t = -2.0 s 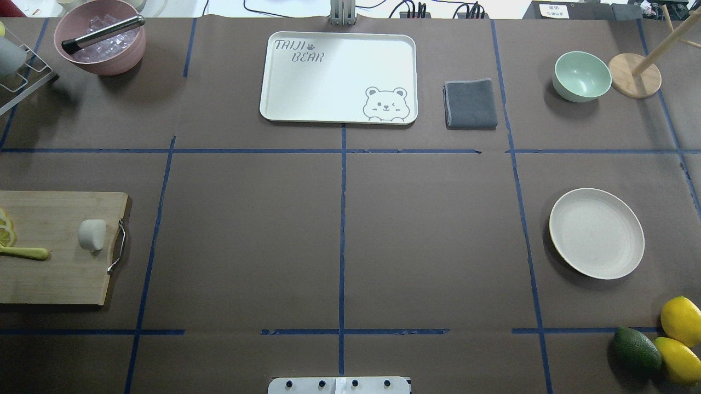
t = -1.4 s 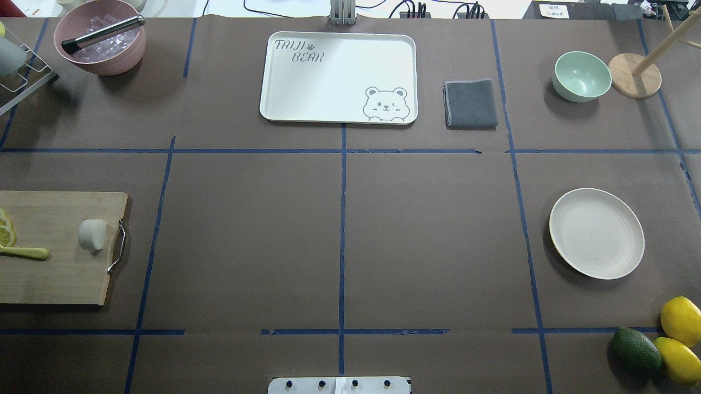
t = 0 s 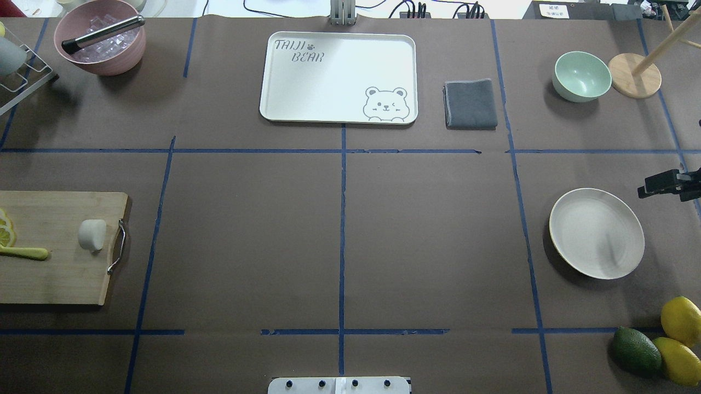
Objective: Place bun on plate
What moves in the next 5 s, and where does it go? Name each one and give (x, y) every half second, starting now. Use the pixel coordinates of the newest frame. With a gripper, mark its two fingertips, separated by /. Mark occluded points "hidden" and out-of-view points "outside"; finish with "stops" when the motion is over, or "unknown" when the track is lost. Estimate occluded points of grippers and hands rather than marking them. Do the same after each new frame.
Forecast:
round white plate: (597, 233) (597, 233) (597, 233) (598, 233) (598, 230) (577, 210) (517, 166) (414, 172) (352, 193) (346, 205) (343, 212)
robot's right gripper: (642, 193)/(681, 196) (628, 221)/(666, 224) (623, 234)/(657, 235) (627, 238)/(653, 238) (636, 237)/(642, 238) (633, 215)/(635, 215) (565, 171)/(566, 171) (450, 180)/(452, 181) (396, 201)/(397, 202) (389, 212)/(392, 213) (381, 206)/(398, 211)

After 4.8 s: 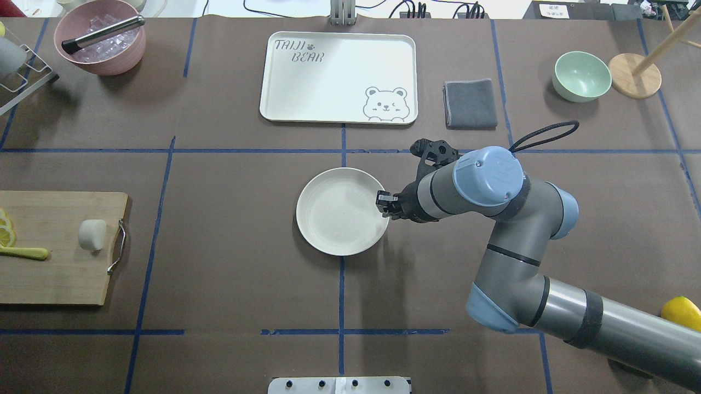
white bun: (93, 234) (93, 234) (93, 234) (93, 234) (93, 234) (93, 234) (93, 234) (93, 234) (93, 234) (99, 233) (132, 225)
robot's left gripper: outside outside (18, 173)/(66, 166) (60, 197)/(106, 192) (59, 215)/(102, 211) (65, 228)/(109, 226) (69, 234)/(112, 232) (77, 235)/(108, 233) (80, 236)/(101, 235) (86, 235)/(100, 234) (122, 222)/(135, 221)
robot's right gripper: (385, 212)/(393, 214) (384, 184)/(416, 195) (422, 154)/(464, 166) (481, 136)/(527, 140) (527, 131)/(573, 132) (554, 129)/(600, 130) (561, 128)/(607, 128) (563, 126)/(609, 127) (564, 126)/(610, 127) (569, 124)/(615, 126) (630, 127)/(676, 126)

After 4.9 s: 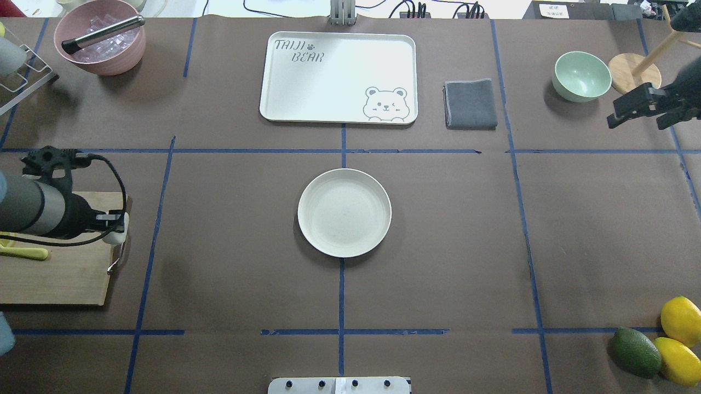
white bun: (116, 228) (202, 214) hidden hidden hidden hidden (342, 220) stops
robot's left gripper: (110, 227)/(123, 227) (210, 213)/(223, 212) (308, 221)/(321, 219) (337, 222)/(348, 220) (337, 219)/(351, 218) (324, 219)/(361, 216) (293, 202)/(337, 201) (180, 168)/(228, 174) (48, 125)/(96, 137) outside outside
robot's right gripper: (613, 124)/(659, 125) outside outside outside outside outside outside outside outside stops

